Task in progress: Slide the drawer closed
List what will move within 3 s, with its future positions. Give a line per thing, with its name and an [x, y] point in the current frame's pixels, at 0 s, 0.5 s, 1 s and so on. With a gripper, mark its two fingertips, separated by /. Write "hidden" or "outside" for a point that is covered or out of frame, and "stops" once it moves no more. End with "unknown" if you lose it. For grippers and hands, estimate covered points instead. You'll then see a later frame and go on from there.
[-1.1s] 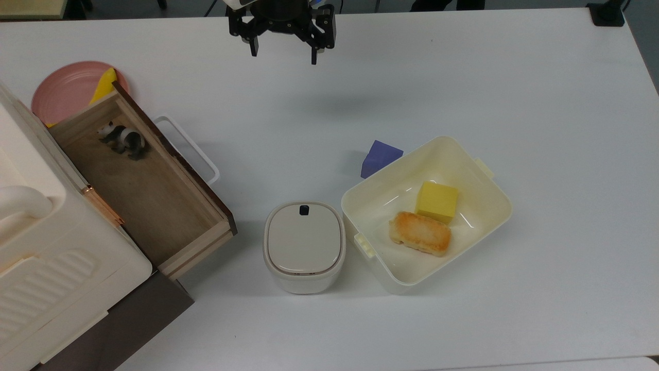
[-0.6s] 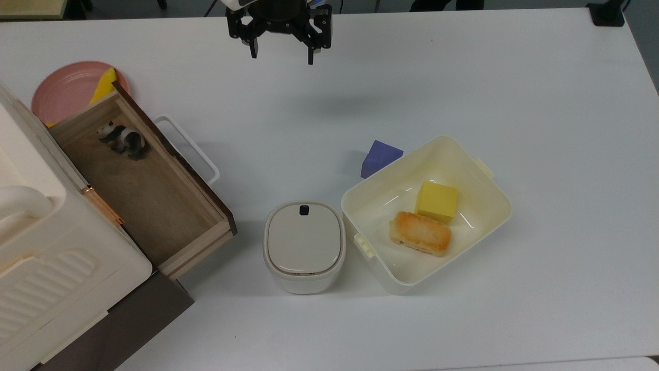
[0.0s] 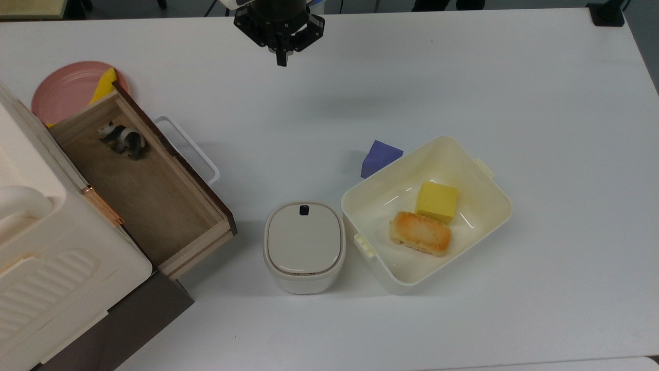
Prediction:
wooden drawer with white handle: [142, 179] [142, 179] [133, 185] [103, 204] [78, 220] stops
toy panda: [123, 140] [123, 140] [112, 146] [90, 160] hidden hidden hidden
gripper: [283, 62]/[284, 62] [258, 98]/[258, 98] [226, 150]/[227, 150] [161, 177]/[161, 177] [136, 191]/[136, 191] [211, 153]/[212, 153] [234, 77]/[265, 81]

